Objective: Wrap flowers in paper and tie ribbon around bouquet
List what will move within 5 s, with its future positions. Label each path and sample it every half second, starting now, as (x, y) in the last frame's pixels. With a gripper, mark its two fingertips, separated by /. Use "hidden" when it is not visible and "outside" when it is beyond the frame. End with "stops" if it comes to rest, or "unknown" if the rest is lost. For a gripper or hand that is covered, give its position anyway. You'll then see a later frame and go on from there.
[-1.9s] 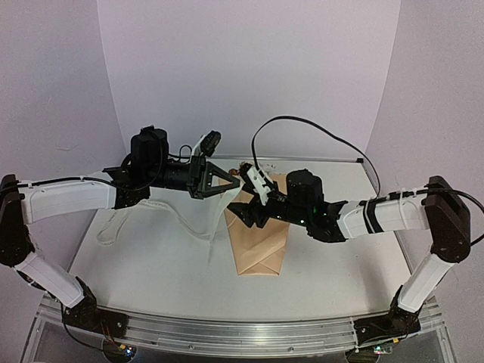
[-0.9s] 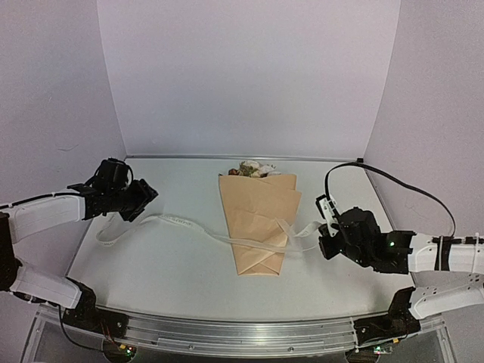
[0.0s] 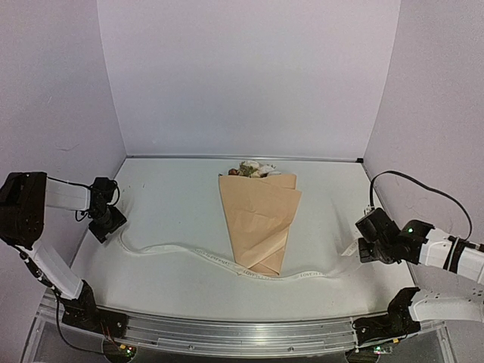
white printed ribbon: (234, 267) (239, 268) (244, 269) (251, 271) (261, 273) stops
left gripper: (108, 237)/(104, 243) (107, 241)/(102, 246) (105, 245)/(100, 250) (110, 247)/(105, 252) (120, 249)/(114, 253) (116, 235)/(103, 248) (130, 216)/(119, 230) (160, 198)/(158, 203) (183, 211)/(178, 217) (206, 225)/(198, 231) (210, 233)/(201, 239)
right gripper: (359, 249)/(363, 253) (365, 248)/(370, 251) (371, 248)/(376, 250) (377, 244)/(390, 248) (383, 239)/(408, 247) (349, 228)/(375, 237) (310, 222)/(335, 233) (272, 223)/(294, 234) (272, 226)/(287, 234) (273, 230)/(279, 234) (271, 230)/(275, 232)

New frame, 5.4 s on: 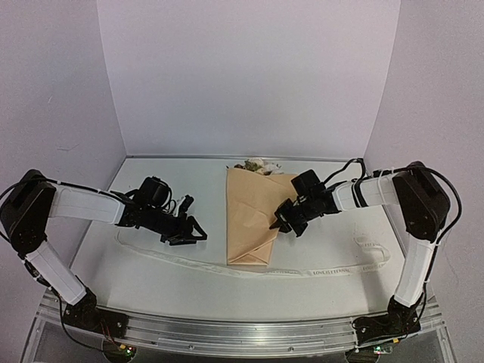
bouquet wrapped in brown paper: (256, 207) (256, 220) (257, 231) (259, 234) stops
left gripper: (207, 237)/(197, 243) (201, 234)/(189, 241) (186, 231)/(172, 240) (138, 232)/(124, 243) (126, 244)/(116, 253) (122, 247)/(113, 256) (123, 244)/(114, 252) (124, 241)/(115, 248) (127, 235)/(118, 242) (130, 229)/(121, 235) (133, 222)/(125, 228)
right gripper: (269, 228)/(273, 229) (270, 242)/(274, 244) (271, 253)/(278, 257) (278, 247)/(299, 262) (319, 252)/(341, 263) (342, 256)/(364, 267) (351, 259)/(371, 273) (359, 263)/(379, 280) (364, 259)/(378, 273) (367, 253)/(376, 261) (369, 245)/(373, 248)

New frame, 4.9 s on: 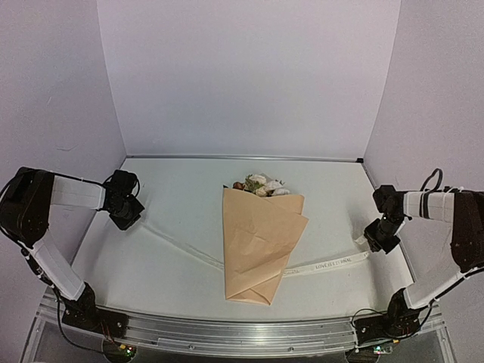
white printed ribbon: (262, 271) (262, 255) (262, 245) (269, 242) (277, 241) (285, 240) (283, 241) (281, 242) stops
left gripper: (132, 225)/(124, 230) (136, 214)/(127, 221) (135, 210)/(126, 218) (183, 219)/(176, 225) (244, 230)/(238, 235) (306, 242)/(301, 244) (308, 244)/(304, 246) (306, 241)/(302, 244) (294, 228)/(290, 231) (282, 214)/(278, 218) (276, 211)/(270, 216)
right gripper: (369, 248)/(374, 252) (366, 231)/(371, 235) (364, 221)/(367, 224) (356, 219)/(360, 222) (347, 219)/(351, 222) (338, 219)/(342, 222) (321, 201)/(325, 203) (308, 195)/(314, 197) (307, 217)/(317, 218) (306, 240)/(320, 239) (305, 253)/(318, 252)

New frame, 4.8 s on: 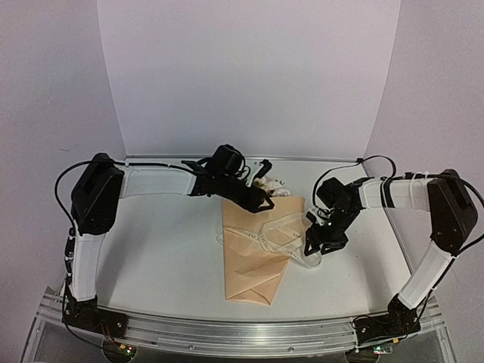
white printed ribbon: (278, 241) (278, 242) (277, 242) (277, 242) (281, 240) (284, 237) (285, 235) (288, 239) (290, 244) stops
left gripper: (274, 206)/(270, 209) (279, 222)/(271, 228) (276, 225)/(268, 231) (272, 228)/(265, 234) (266, 225)/(260, 230) (257, 217)/(253, 221) (251, 215)/(246, 219) (260, 218)/(256, 222) (270, 222)/(266, 225) stops
right gripper: (306, 255)/(321, 253) (304, 250)/(312, 249) (306, 249)/(312, 248) (309, 248)/(312, 248) (315, 251)/(319, 251) (334, 254)/(338, 255) (343, 236)/(349, 237) (323, 226)/(334, 233) (298, 221)/(314, 232) (284, 225)/(297, 228) (281, 231)/(294, 236)

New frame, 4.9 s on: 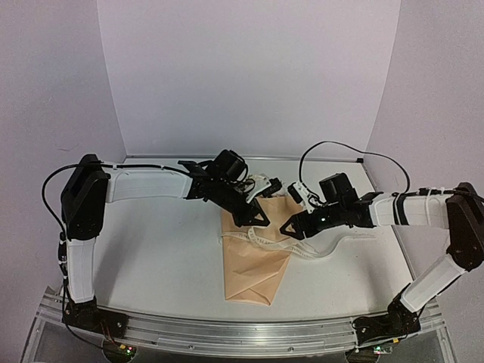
left gripper: (270, 222)/(266, 226) (269, 222)/(265, 226) (263, 240)/(259, 243) (261, 242)/(257, 245) (269, 230)/(265, 233) (273, 231)/(267, 234) (275, 234)/(268, 237) (262, 232)/(257, 236) (250, 232)/(246, 235) (242, 234)/(238, 237) (241, 238)/(236, 241)
right gripper: (280, 231)/(294, 237) (288, 231)/(292, 234) (297, 223)/(301, 226) (295, 226)/(308, 238) (289, 225)/(298, 247) (287, 225)/(292, 244) (287, 226)/(290, 239) (284, 221)/(288, 227) (282, 228)/(286, 231) (279, 242)/(283, 246) (278, 238)/(282, 241)

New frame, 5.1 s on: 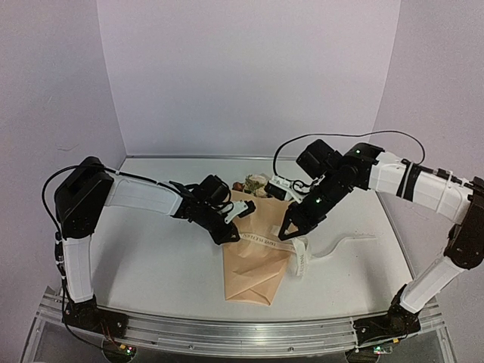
left gripper: (240, 238)/(236, 241) (240, 236)/(237, 239) (241, 233)/(237, 236) (241, 230)/(238, 233) stops
right gripper: (278, 237)/(282, 240) (282, 208)/(285, 212) (268, 214)/(271, 218) (253, 223)/(257, 226) (260, 239)/(263, 242) (268, 250)/(272, 253) (274, 247)/(278, 250) (280, 244)/(284, 247) (278, 246)/(282, 249) (276, 262)/(280, 265) (262, 249)/(266, 251)

